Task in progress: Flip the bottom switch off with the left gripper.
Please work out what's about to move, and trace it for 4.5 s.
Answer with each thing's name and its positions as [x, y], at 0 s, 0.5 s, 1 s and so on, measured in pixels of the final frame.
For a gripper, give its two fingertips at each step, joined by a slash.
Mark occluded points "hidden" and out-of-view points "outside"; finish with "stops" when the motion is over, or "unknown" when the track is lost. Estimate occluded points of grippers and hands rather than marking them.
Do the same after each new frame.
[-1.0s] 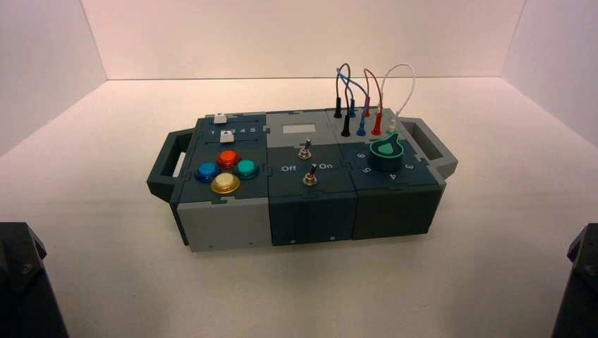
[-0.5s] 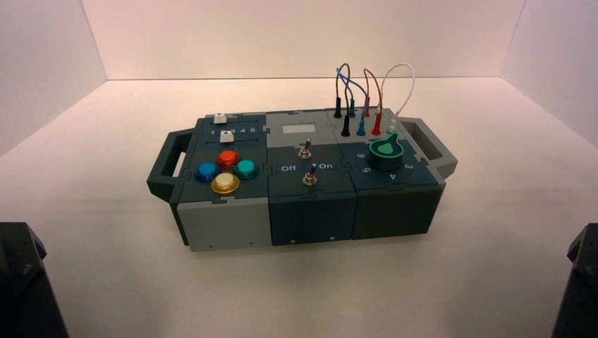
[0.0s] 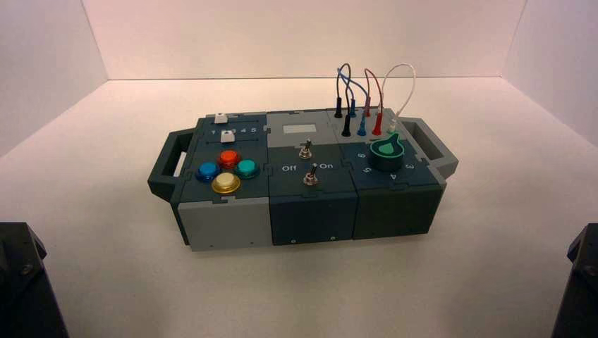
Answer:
robot's left gripper: outside [151, 29]/[152, 29] [196, 54]/[196, 53] [280, 90]/[281, 90] [330, 140]/[331, 140] [336, 165]/[337, 165] [340, 173]/[341, 173] [333, 169]/[334, 169] [330, 177]/[330, 177] [317, 180]/[318, 180]
robot's right gripper: outside [467, 57]/[467, 57] [435, 111]/[436, 111] [419, 133]/[420, 133] [417, 147]/[417, 147] stops

